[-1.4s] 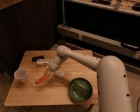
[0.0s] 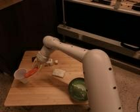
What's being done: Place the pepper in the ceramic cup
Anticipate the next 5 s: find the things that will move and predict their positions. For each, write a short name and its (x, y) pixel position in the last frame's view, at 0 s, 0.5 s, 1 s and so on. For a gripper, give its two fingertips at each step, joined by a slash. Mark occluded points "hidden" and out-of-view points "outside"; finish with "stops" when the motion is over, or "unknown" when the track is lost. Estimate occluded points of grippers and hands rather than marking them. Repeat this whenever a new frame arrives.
red pepper: (31, 73) (30, 71) (29, 71) (27, 71) (25, 71) (24, 71) (22, 71) (20, 71) stops
robot's right gripper: (34, 69)/(33, 68) (33, 67)/(32, 67) (32, 68)/(31, 67) (29, 68)/(28, 67) (27, 67)/(27, 67) (26, 66)/(25, 66) (24, 68)/(23, 67) stops

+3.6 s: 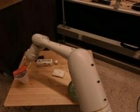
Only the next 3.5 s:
robot's right gripper: (23, 67)/(22, 66) (23, 67)/(23, 66) (24, 67)/(23, 67) (24, 67)/(23, 67) (24, 67)/(23, 67) (24, 67)/(23, 66) (24, 67)/(23, 66) (26, 70)/(19, 64)

